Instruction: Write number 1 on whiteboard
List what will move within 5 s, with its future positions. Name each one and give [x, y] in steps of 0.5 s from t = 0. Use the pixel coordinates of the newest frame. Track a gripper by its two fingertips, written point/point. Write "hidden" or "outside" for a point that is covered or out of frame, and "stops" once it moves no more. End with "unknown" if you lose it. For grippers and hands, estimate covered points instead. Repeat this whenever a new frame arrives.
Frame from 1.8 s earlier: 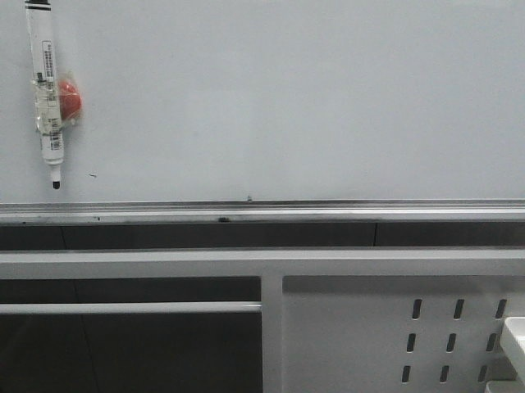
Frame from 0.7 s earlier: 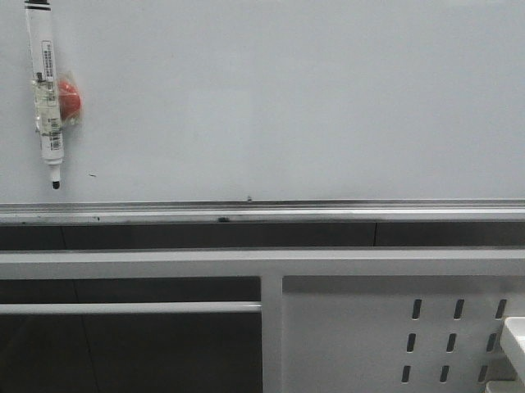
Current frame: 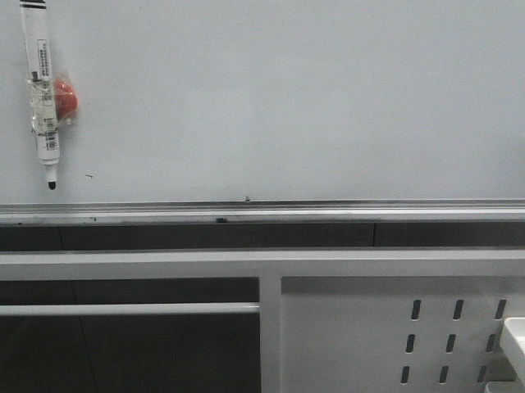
white marker with taped red magnet: [46, 89] [51, 89] [51, 89] [51, 89] [51, 89] [116, 67] [169, 51] [177, 58] [175, 66] [169, 77] [195, 69]
left gripper: outside outside [19, 93]/[3, 88] [83, 135]/[37, 102] [74, 117]/[43, 102] [129, 120]/[99, 96] [174, 126]/[145, 91] [178, 137]/[151, 94] [171, 140]/[145, 96] [163, 151]/[137, 102] [164, 160]/[136, 106]
right gripper: outside outside outside outside outside outside outside outside [158, 35]/[204, 21] [176, 47]/[209, 38] [209, 40]/[238, 33]

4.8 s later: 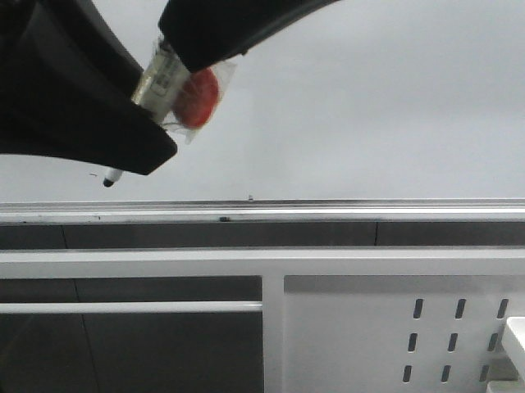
white marker with taped red magnet: [167, 80] [236, 52] [305, 24] [344, 7] [338, 7] [333, 8] [331, 67] [329, 156] [299, 131] [228, 68] [142, 18]
right gripper: [176, 47]/[209, 38] [257, 29]/[280, 24] [337, 11]/[351, 9] [381, 0]/[389, 0] [370, 1]/[378, 0] [359, 2]/[367, 0] [346, 67]/[361, 58] [326, 163]/[353, 144] [322, 162]/[350, 143] outside outside

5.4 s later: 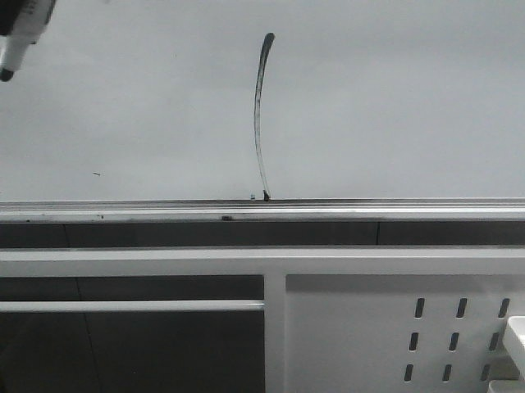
white marker with taped red magnet: [30, 20] [20, 18] [21, 19] [20, 22] [35, 21] [102, 14] [155, 26] [172, 31] [182, 38] [182, 47] [182, 50]
left gripper: [10, 18]/[33, 0] [11, 16]/[33, 0] [13, 16]/[35, 1] [14, 14]/[37, 3] [18, 10]/[39, 0] outside [167, 70]/[146, 53] [189, 71]/[166, 56] [207, 71]/[178, 59] [214, 67]/[177, 64] [217, 67]/[176, 66]

